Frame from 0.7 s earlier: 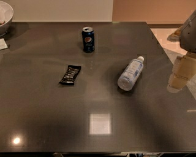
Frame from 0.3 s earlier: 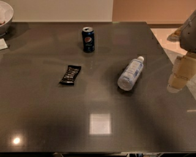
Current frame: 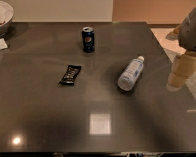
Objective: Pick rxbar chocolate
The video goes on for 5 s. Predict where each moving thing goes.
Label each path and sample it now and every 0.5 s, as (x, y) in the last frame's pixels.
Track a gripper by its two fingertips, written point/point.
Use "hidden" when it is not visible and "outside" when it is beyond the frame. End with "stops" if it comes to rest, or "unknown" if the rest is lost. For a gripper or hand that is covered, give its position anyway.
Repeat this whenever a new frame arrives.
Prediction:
robot gripper: (167, 38)/(171, 89) (151, 32)/(161, 81) (132, 28)/(145, 74) (114, 28)/(131, 70) (100, 30)/(120, 68) (91, 34)/(113, 69) (82, 38)/(108, 69) (73, 42)/(102, 70) (63, 46)/(96, 70) (57, 52)/(93, 72) (56, 58)/(93, 75)

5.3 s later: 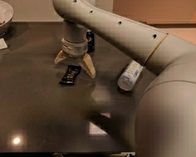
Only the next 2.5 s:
black chocolate rxbar: (71, 75) (71, 75) (72, 76) (73, 75) (76, 69) (77, 65)
robot gripper: (55, 63)/(93, 77) (60, 71)/(86, 79) (65, 75)/(80, 79) (67, 74)/(79, 77) (70, 68)/(81, 71) (71, 63)/(83, 67)

